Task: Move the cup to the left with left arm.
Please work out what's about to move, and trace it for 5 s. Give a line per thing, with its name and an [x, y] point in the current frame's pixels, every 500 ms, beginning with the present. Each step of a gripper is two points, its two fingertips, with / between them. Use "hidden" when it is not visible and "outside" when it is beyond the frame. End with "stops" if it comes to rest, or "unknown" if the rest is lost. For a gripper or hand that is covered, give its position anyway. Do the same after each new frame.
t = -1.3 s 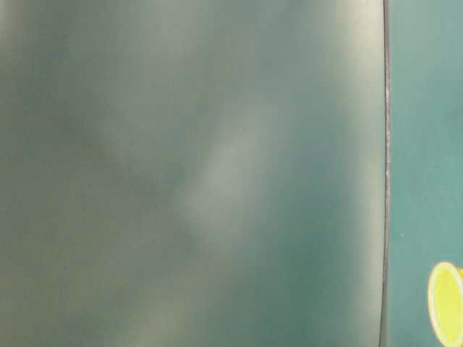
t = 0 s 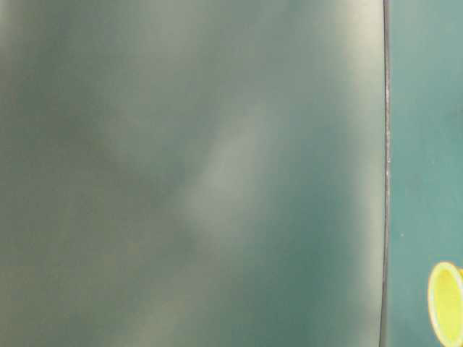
yellow plastic cup: [451, 304] [451, 304] [451, 303] [451, 301] [451, 299] [450, 296] [446, 293] [442, 301] [430, 342] hidden hidden
black robot gripper: outside outside outside outside [460, 288]/[462, 317] [460, 285]/[462, 311] [455, 283]/[462, 305] [448, 292]/[462, 312] outside outside outside

